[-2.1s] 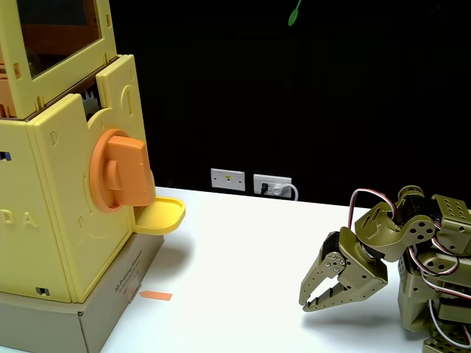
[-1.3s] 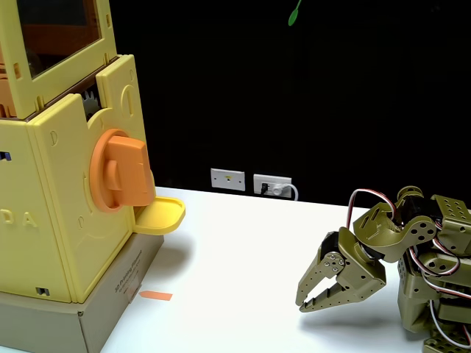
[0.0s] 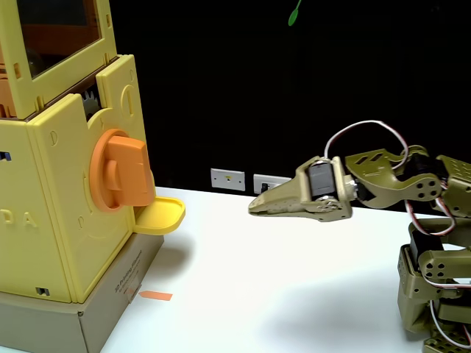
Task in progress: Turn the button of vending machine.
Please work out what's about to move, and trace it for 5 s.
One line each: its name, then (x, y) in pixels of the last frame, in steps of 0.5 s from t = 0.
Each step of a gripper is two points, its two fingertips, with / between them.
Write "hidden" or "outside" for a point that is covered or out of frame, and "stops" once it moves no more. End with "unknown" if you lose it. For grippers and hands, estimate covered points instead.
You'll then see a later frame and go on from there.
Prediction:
gripper: (247, 212)/(247, 212) (222, 182)/(222, 182) (217, 170)/(217, 171) (178, 181)/(168, 194) (157, 172)/(137, 184) (137, 160)/(122, 169) (134, 165)/(130, 168) (135, 168)/(132, 168) (139, 178)/(138, 171) (135, 176)/(138, 170) (133, 169)/(137, 167)

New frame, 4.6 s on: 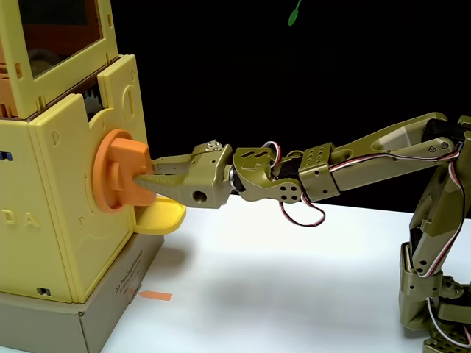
gripper: (134, 173)/(138, 169) (134, 169)/(137, 167) (132, 166)/(142, 155) (144, 170)/(155, 150) (205, 176)/(193, 121) (188, 166)/(166, 163) (158, 170)/(134, 178) (140, 159)/(125, 164) (139, 163)/(130, 167) (136, 167)/(133, 169) (136, 166)/(132, 168)

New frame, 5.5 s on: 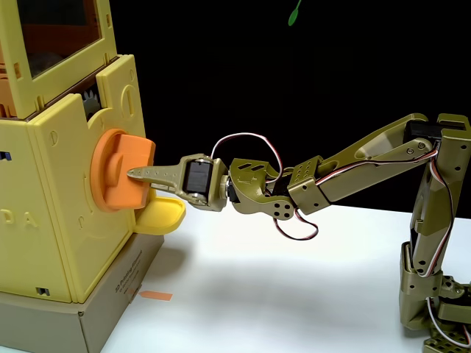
gripper: (135, 170)/(133, 166) (133, 168)/(134, 159) (133, 165)/(136, 158) (133, 161)/(136, 158) (132, 161)/(136, 158) (146, 154)/(155, 145) (210, 169)/(217, 143) (238, 201)/(239, 197) (255, 253)/(255, 253) (281, 287)/(281, 287) (307, 309)/(307, 309)

